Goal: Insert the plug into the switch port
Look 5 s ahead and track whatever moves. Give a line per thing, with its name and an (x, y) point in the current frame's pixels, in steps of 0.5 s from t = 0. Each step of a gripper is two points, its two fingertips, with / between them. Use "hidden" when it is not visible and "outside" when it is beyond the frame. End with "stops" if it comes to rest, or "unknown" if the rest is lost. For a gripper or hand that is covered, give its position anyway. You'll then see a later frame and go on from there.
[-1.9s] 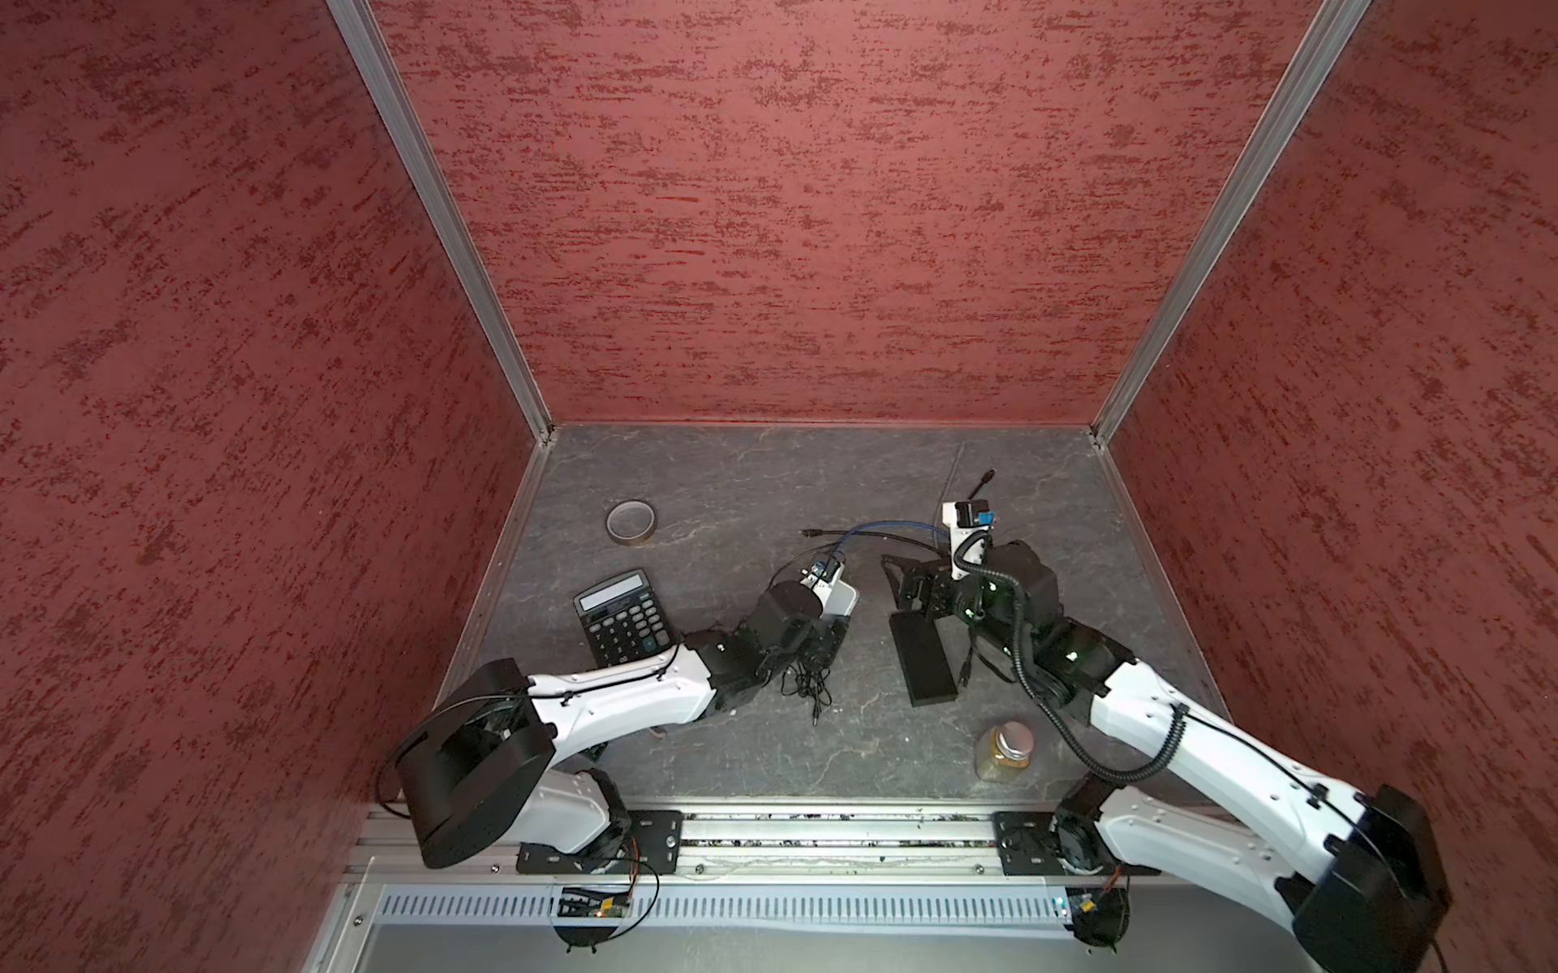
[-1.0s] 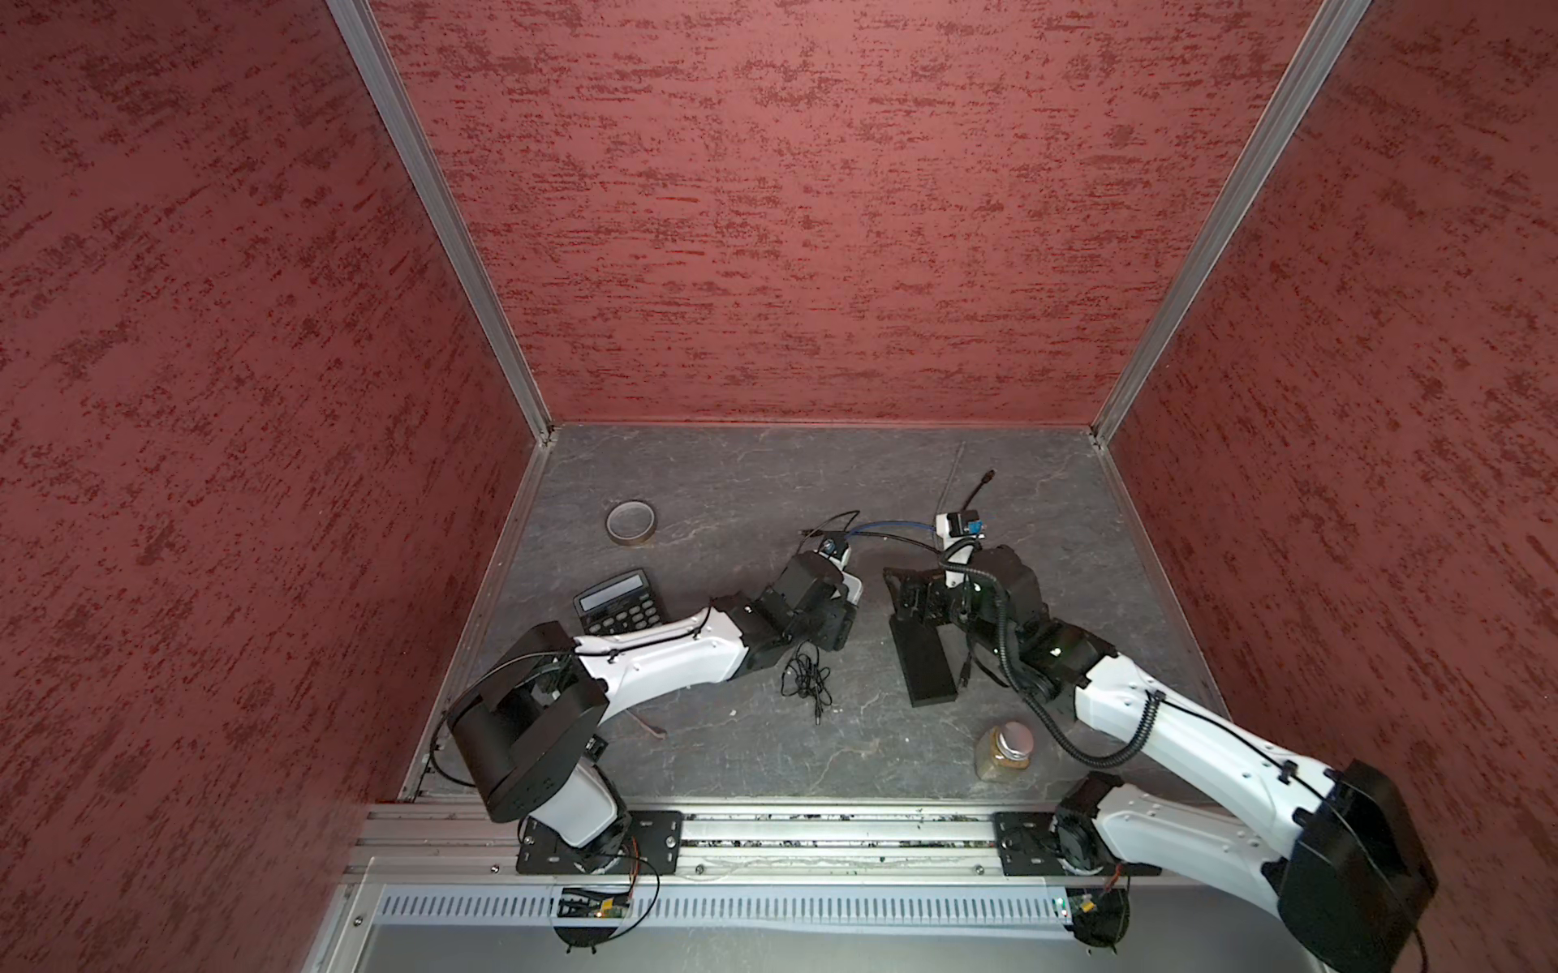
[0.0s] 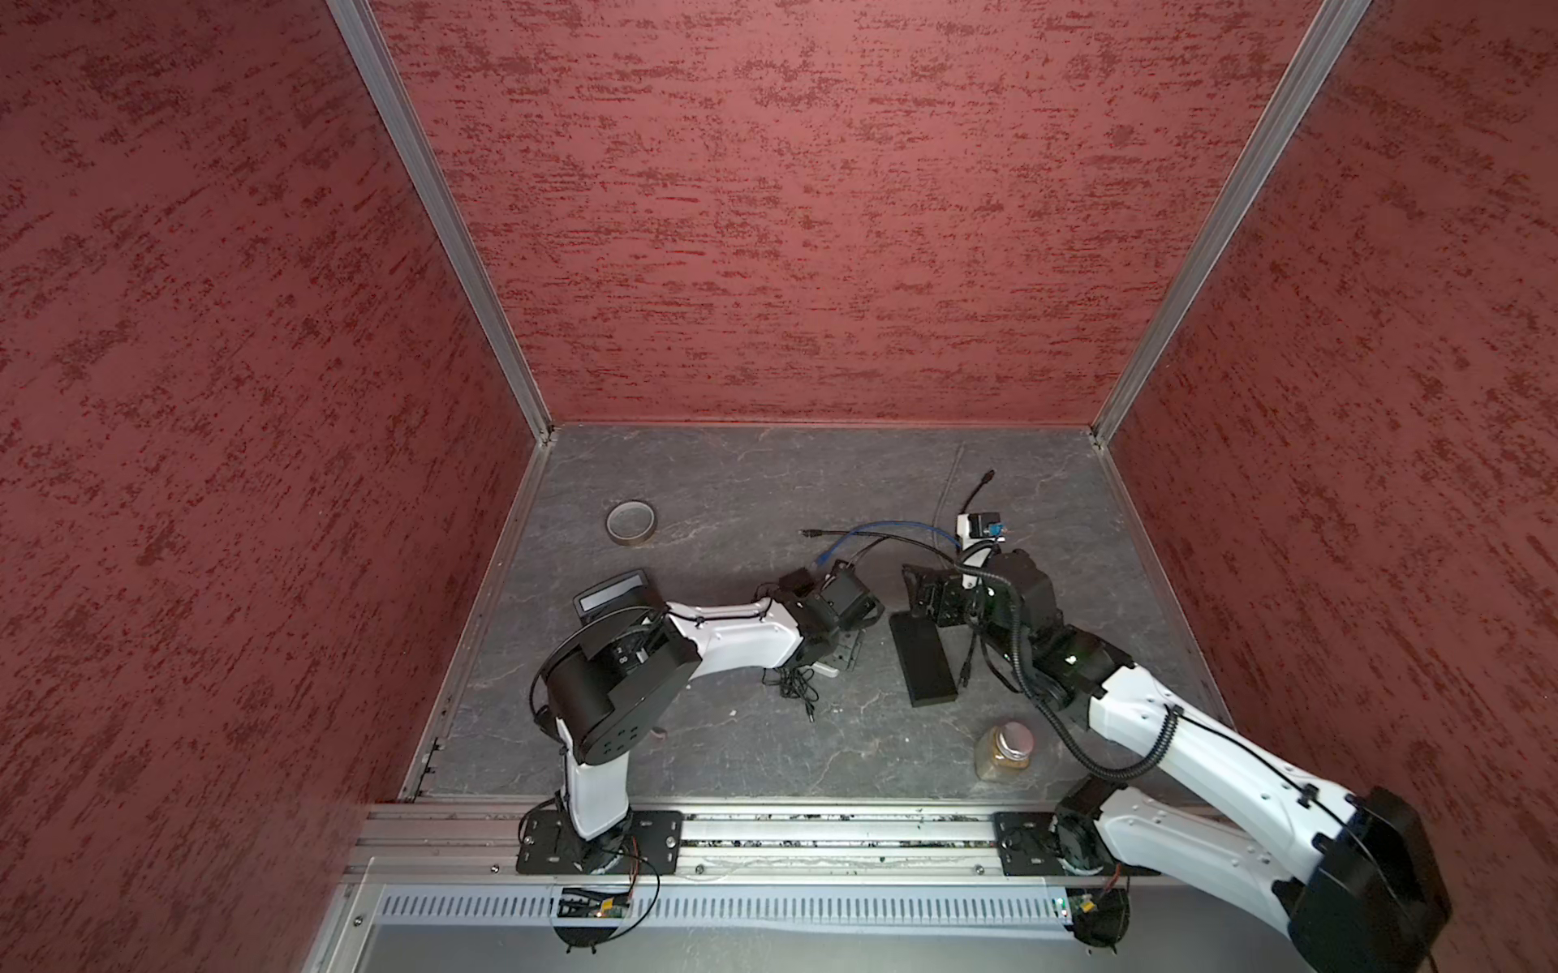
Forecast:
black ethernet cable: (937, 555) (937, 555) (937, 555) (937, 555) (937, 555) (935, 552) (931, 546) (933, 532) (934, 522) stops
black power adapter: (796, 584) (781, 577) hidden hidden hidden hidden (762, 572) stops
robot's left gripper: (808, 630)/(847, 645) (792, 615)/(828, 634) (777, 605)/(817, 624) (776, 578)/(829, 603) (782, 562)/(838, 587) (784, 563)/(840, 587) (792, 570)/(848, 598) (824, 590)/(876, 629) (901, 611)/(943, 655) (917, 623)/(952, 663) (916, 631)/(939, 657)
robot's right gripper: (907, 568)/(963, 563) (904, 575)/(960, 570) (929, 557)/(984, 559) (972, 571)/(1013, 579) (968, 594)/(989, 599) (965, 601)/(973, 603) (961, 596)/(962, 596) (960, 554)/(961, 554) stops

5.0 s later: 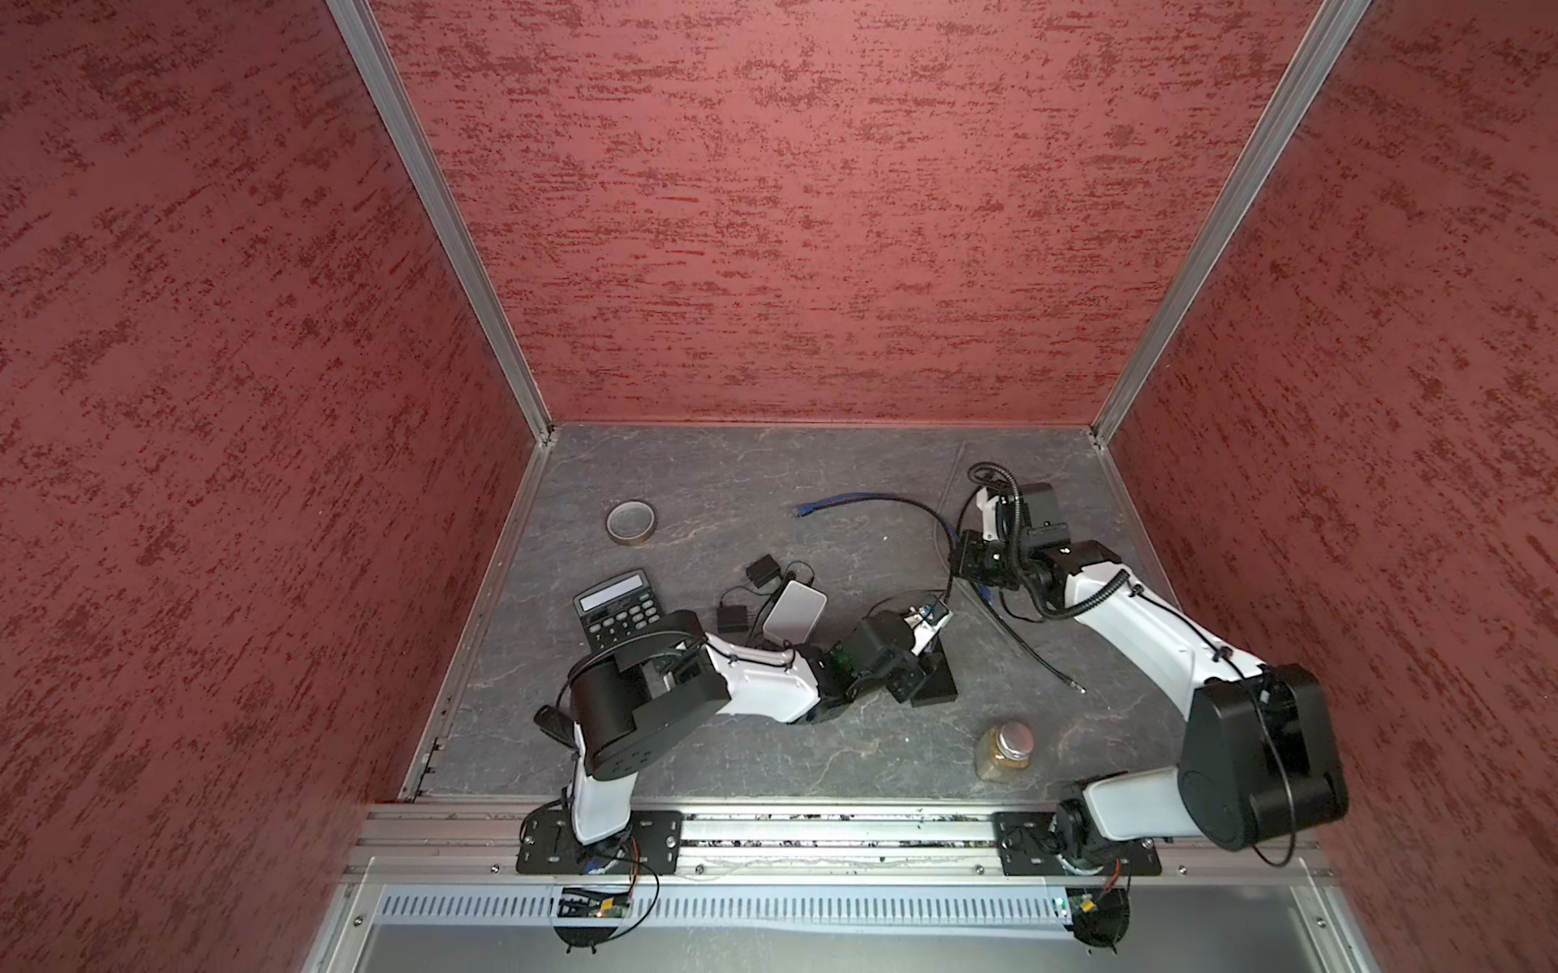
black ethernet cable: (932, 516) (932, 516) (919, 538) (909, 554) (904, 558) (900, 559) (898, 564) stops
robot's left gripper: (916, 631)/(939, 657) (924, 633)/(935, 647) (908, 637)/(915, 647) (870, 632)/(876, 642) (855, 636)/(859, 643) stops
robot's right gripper: (952, 557)/(953, 557) (952, 556)/(953, 557) (939, 560)/(950, 562) (914, 566)/(931, 562) (896, 591)/(909, 567) (880, 611)/(887, 586) (870, 636)/(870, 608) (859, 648)/(857, 625) (855, 650)/(851, 629) (852, 653)/(849, 634) (854, 650)/(853, 644)

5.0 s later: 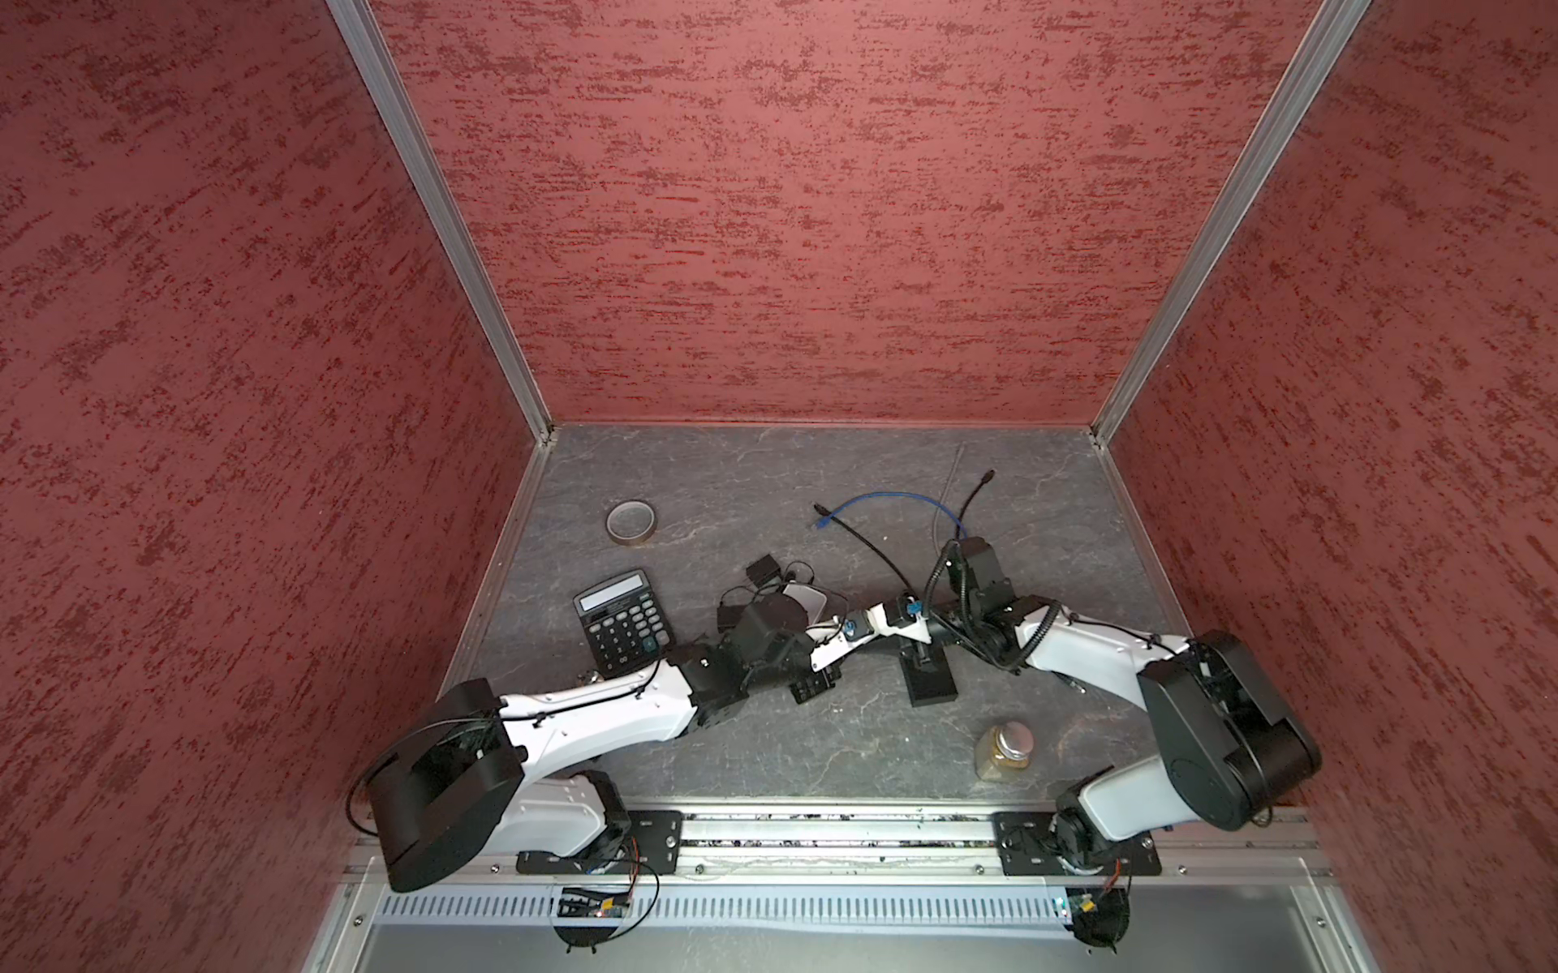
black ethernet cable: (898, 574) (898, 569) (915, 572) (937, 584) stops
blue ethernet cable: (937, 506) (937, 506) (949, 501) (988, 496) stops
robot's left gripper: (849, 641)/(853, 649) (816, 604)/(842, 649) (759, 579)/(799, 600) (760, 603)/(799, 611) (772, 590)/(808, 595) (776, 598)/(808, 600) (778, 597)/(809, 598) (776, 604)/(808, 604) (780, 603)/(811, 604) (786, 606)/(817, 612) (779, 614)/(809, 621)

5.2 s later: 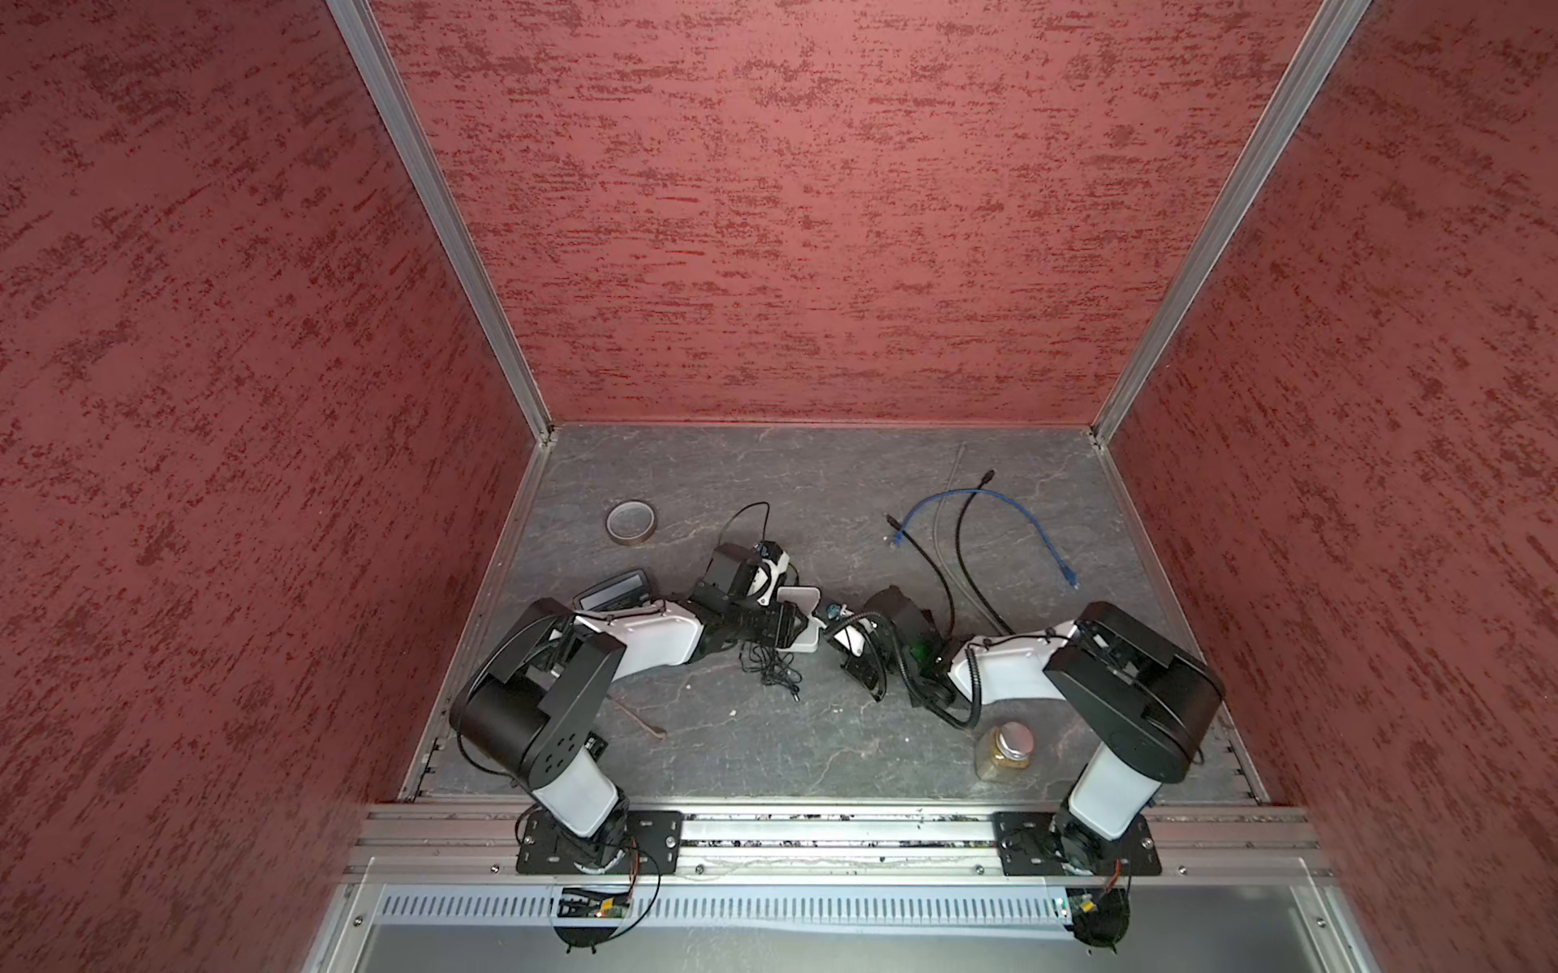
robot's left gripper: (780, 618)/(809, 625) (784, 597)/(813, 604) (798, 602)/(825, 609) (795, 597)/(823, 604) (784, 596)/(814, 602) (775, 584)/(807, 592) (772, 596)/(803, 603) (775, 598)/(805, 603) (778, 597)/(808, 604) (784, 597)/(813, 603) (778, 581)/(814, 588)

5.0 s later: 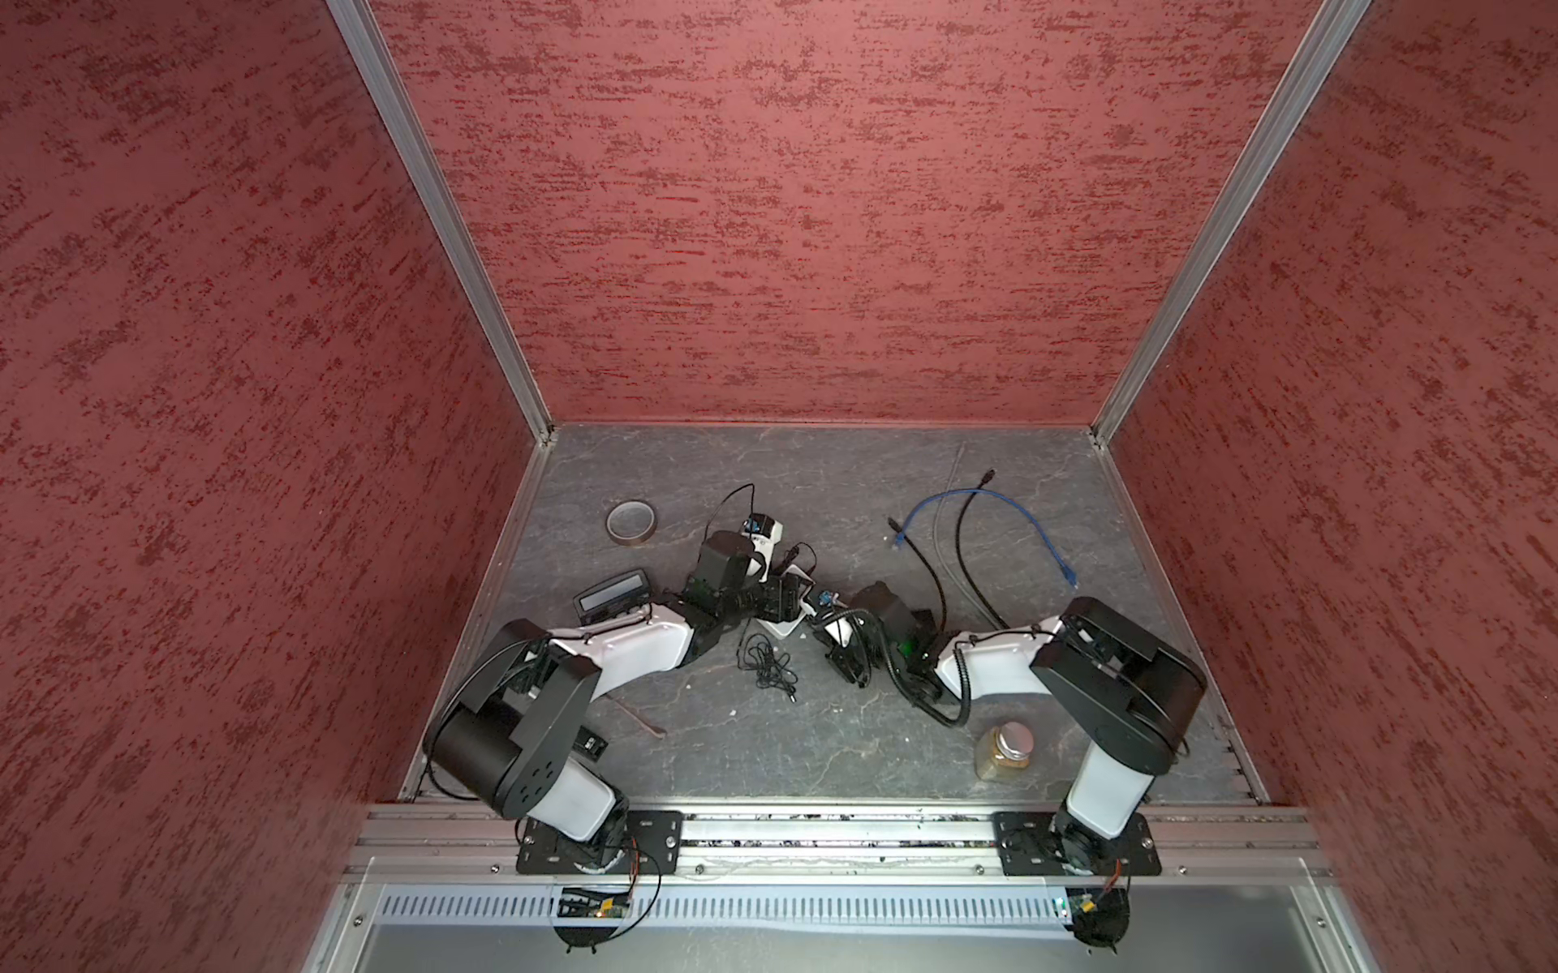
small white network switch: (784, 606) (762, 579) (740, 556) (718, 533) (713, 530) stops
black ethernet cable: (935, 594) (906, 586) (876, 578) (847, 569) (844, 570) (841, 577) stops
black power adapter: hidden (721, 608) hidden hidden hidden hidden hidden (696, 579) stops
bundled thin black cord: (767, 664) (767, 664) (767, 664) (767, 664) (764, 662) (764, 662) (764, 662) (765, 662) (768, 661) (774, 654) (789, 634)
robot's left gripper: (779, 581)/(814, 588) (745, 558)/(790, 561) (712, 564)/(760, 562) (705, 584)/(753, 581) (706, 589)/(753, 585) (707, 591)/(755, 588) (711, 635)/(761, 628) (730, 661)/(780, 652) (742, 662)/(787, 654) (769, 648)/(783, 646) (799, 616)/(801, 615)
robot's right gripper: (816, 634)/(818, 630) (799, 595)/(801, 591) (758, 567)/(760, 564) (733, 558)/(736, 555) (723, 556)/(736, 544) (739, 537)/(757, 522) (806, 537)/(823, 529) (855, 587)/(872, 581) (865, 598)/(877, 593) (866, 606)/(876, 601) (856, 629)/(864, 624)

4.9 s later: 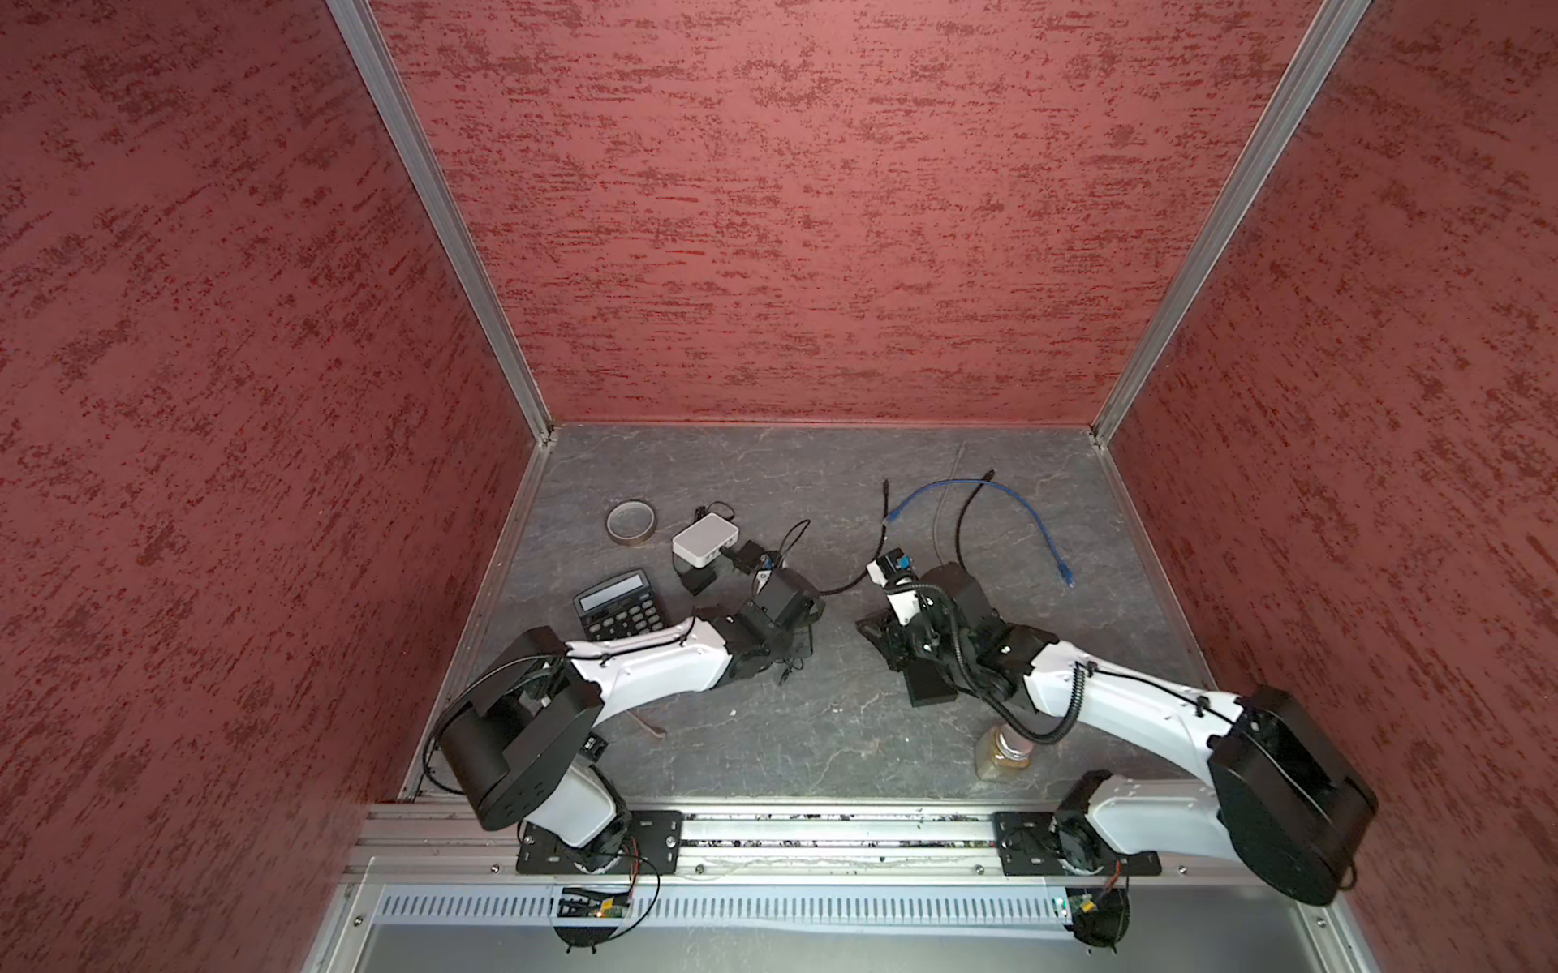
bundled thin black cord: (784, 642) (805, 605) (814, 591) (819, 589) (823, 589) (823, 589) (823, 589) (827, 593) (828, 597) (826, 593) (830, 584)
robot's left gripper: (791, 627)/(795, 627) (814, 587)/(816, 587) (817, 575)/(819, 575) (820, 573)/(822, 573) (822, 575)/(824, 574) (821, 576)/(823, 576) (820, 576)/(822, 576) (818, 582)/(821, 582) (793, 610)/(816, 611) (762, 587)/(805, 584) (750, 566)/(808, 564)
robot's right gripper: (858, 627)/(865, 622) (852, 632)/(858, 628) (845, 628)/(850, 625) (829, 619)/(836, 617) (823, 613)/(830, 611) (823, 608)/(829, 607) (819, 602)/(819, 602) (832, 598)/(833, 598) (841, 580)/(841, 580) (849, 597)/(849, 597) (865, 595)/(865, 595)

